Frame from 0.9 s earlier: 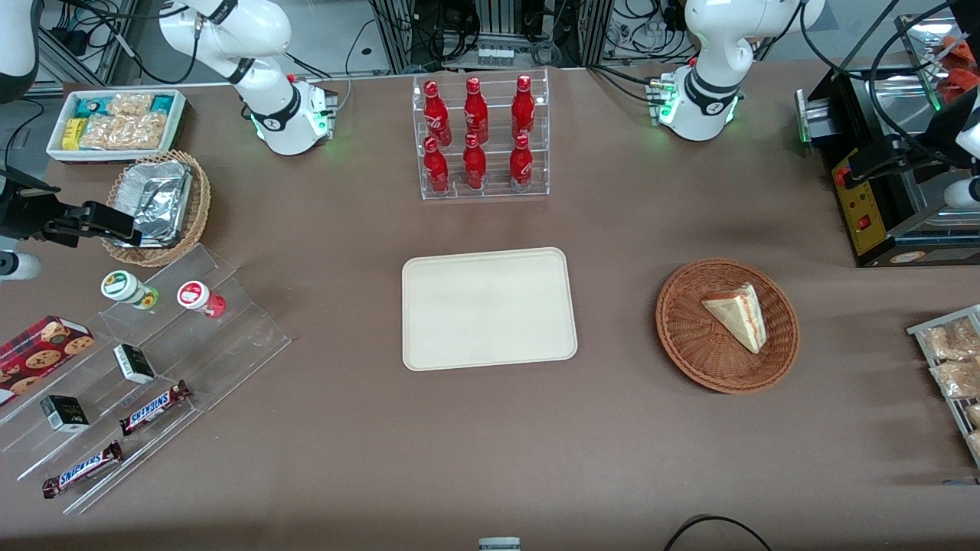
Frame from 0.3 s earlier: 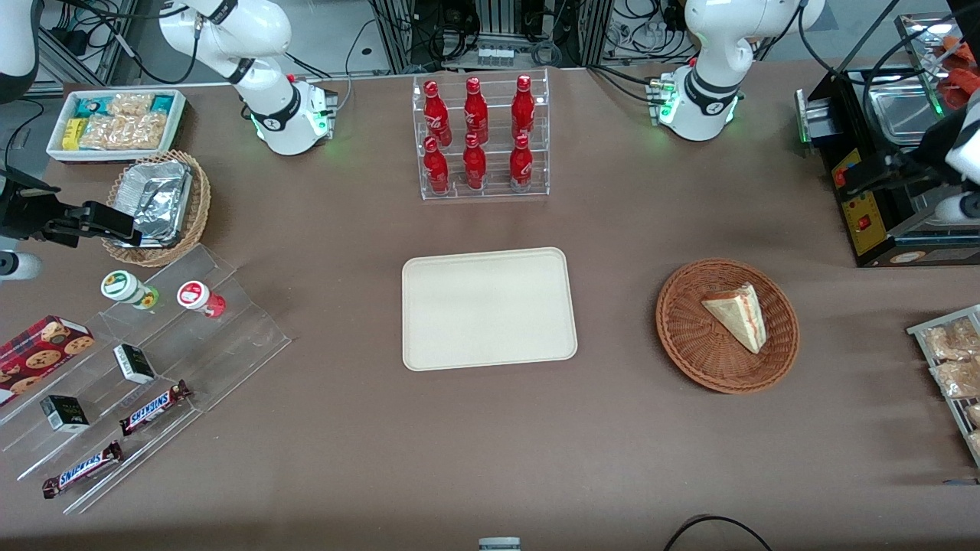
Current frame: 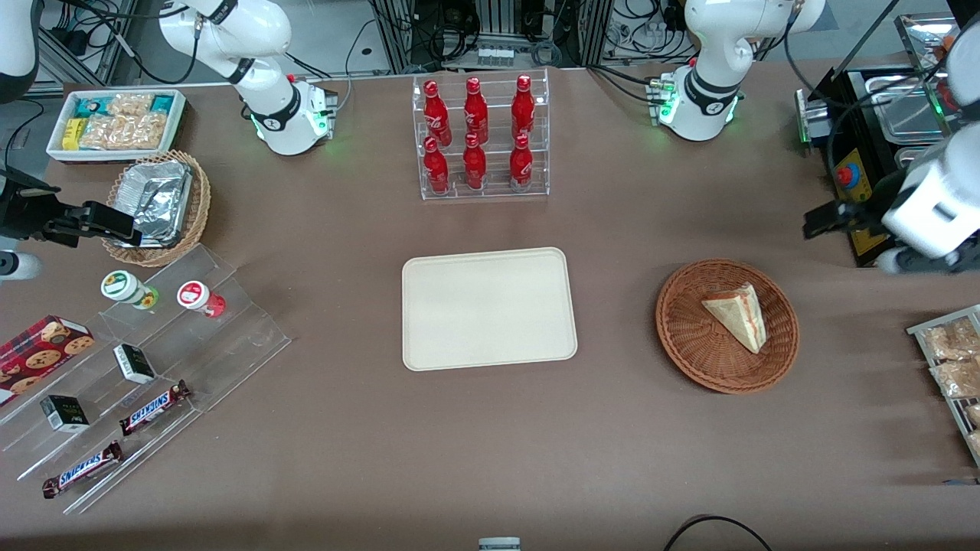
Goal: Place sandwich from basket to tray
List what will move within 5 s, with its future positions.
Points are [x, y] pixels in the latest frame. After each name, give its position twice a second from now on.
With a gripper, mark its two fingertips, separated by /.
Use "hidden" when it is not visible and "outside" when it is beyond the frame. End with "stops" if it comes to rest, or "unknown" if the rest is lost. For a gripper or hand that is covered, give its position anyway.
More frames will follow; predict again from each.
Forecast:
wrapped triangular sandwich: [738, 315] [738, 315] [738, 315] [738, 315] [738, 315] [738, 315] [738, 315] [738, 315] [740, 315] [741, 315] [690, 311]
gripper: [806, 235]/[865, 232] [779, 291]/[832, 288] [765, 310]/[815, 307] [750, 317]/[796, 310] [739, 314]/[781, 303] [738, 304]/[771, 280] [737, 306]/[767, 279] [732, 312]/[760, 285] [729, 315]/[749, 293] [733, 306]/[742, 298] [739, 297]/[745, 293]

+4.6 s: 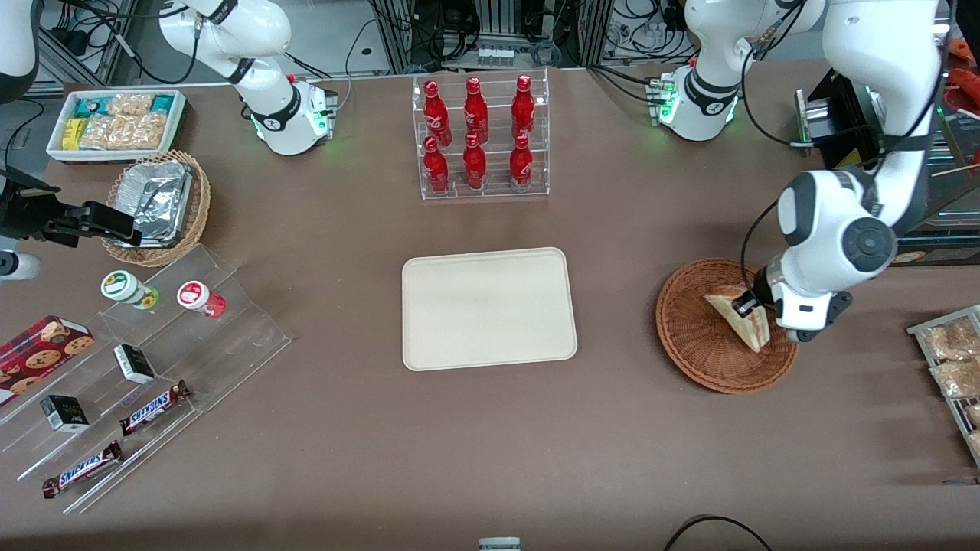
wrapped triangular sandwich: [741, 315] [679, 310] [616, 304] [552, 301] [511, 302] [500, 305] stops
gripper: [737, 305]/[745, 297] [728, 293]/[735, 290] [639, 276]/[647, 275] [545, 275]/[552, 275] [502, 284]/[509, 283] [499, 287]/[506, 286] [499, 288]/[506, 286] [489, 290]/[518, 284] [475, 282]/[518, 274] [501, 269]/[551, 262] [598, 274]/[652, 275]

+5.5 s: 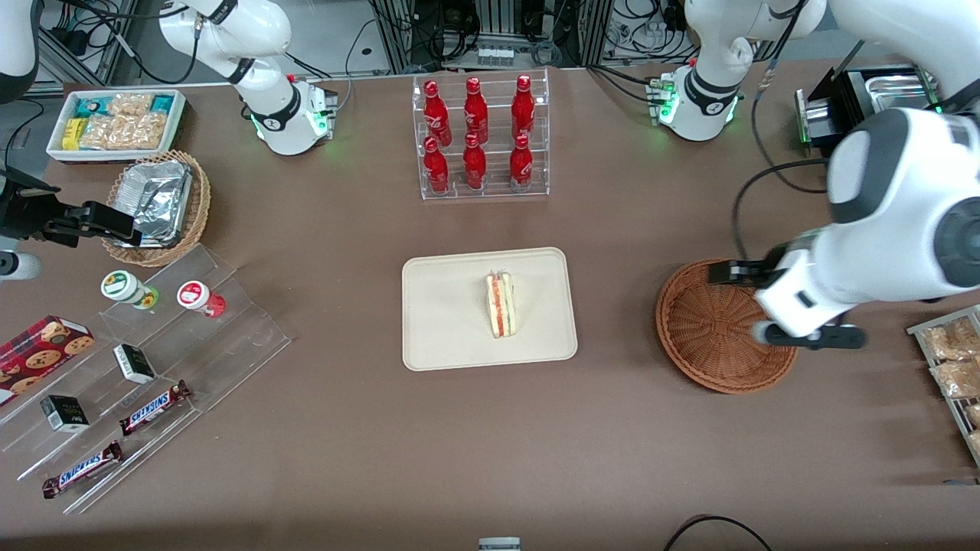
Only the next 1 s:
gripper: [718, 278]/[773, 280] [779, 250]/[837, 250] [790, 211]/[851, 210]

